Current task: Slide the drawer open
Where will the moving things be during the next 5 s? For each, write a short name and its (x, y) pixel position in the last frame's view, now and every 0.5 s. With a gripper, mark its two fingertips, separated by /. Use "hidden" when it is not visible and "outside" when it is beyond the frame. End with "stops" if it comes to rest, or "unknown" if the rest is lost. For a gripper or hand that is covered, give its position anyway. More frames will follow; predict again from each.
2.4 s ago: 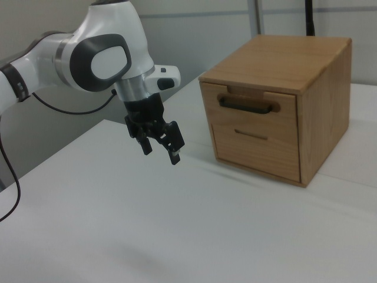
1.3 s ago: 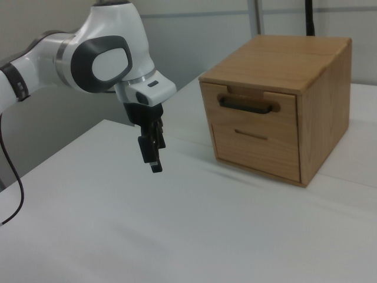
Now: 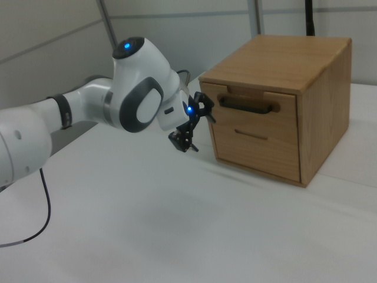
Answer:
wooden drawer with black handle: (270, 93) (270, 93) (270, 93) (270, 93) (270, 93) (267, 96) (263, 100) (259, 105) (255, 109) (250, 115) (243, 122)
gripper: (196, 150)/(212, 123) (218, 137)/(229, 109) (233, 128)/(240, 100) (241, 117)/(246, 100) (243, 111)/(244, 106) (240, 113)/(241, 107) (231, 119)/(232, 113) (227, 122)/(228, 116) (219, 131)/(220, 125) (211, 136)/(213, 131) (208, 147)/(211, 142)

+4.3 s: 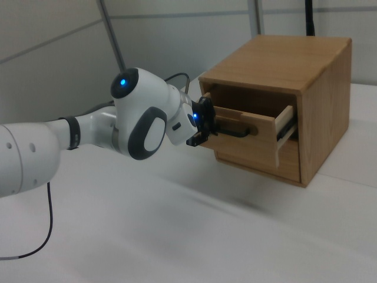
wooden drawer with black handle: (253, 112) (246, 119) (240, 126) (237, 130) (233, 133) stops
gripper: (216, 134)/(218, 128) (208, 141)/(210, 136) (203, 153)/(206, 148) (189, 163)/(192, 158) (180, 169)/(190, 156) (157, 173)/(178, 149) (156, 180)/(160, 157) (163, 181)/(147, 165) (166, 181)/(142, 170) (169, 185)/(144, 174) (177, 186)/(151, 177)

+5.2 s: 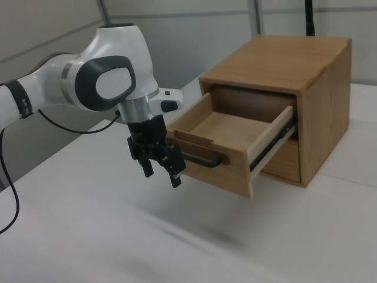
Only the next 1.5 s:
gripper: (177, 185)/(152, 176) (179, 179)/(155, 169) (172, 178)/(148, 166) (172, 178)/(149, 166)

